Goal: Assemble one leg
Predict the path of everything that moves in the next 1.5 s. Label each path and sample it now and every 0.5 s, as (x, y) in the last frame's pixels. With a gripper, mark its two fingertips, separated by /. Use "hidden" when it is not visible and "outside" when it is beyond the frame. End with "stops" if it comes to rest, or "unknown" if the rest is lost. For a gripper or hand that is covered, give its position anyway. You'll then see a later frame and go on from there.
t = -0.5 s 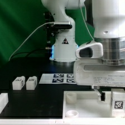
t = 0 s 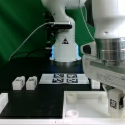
gripper: (112, 100)/(123, 103) (119, 100)/(120, 106) (120, 100)/(119, 106) outside

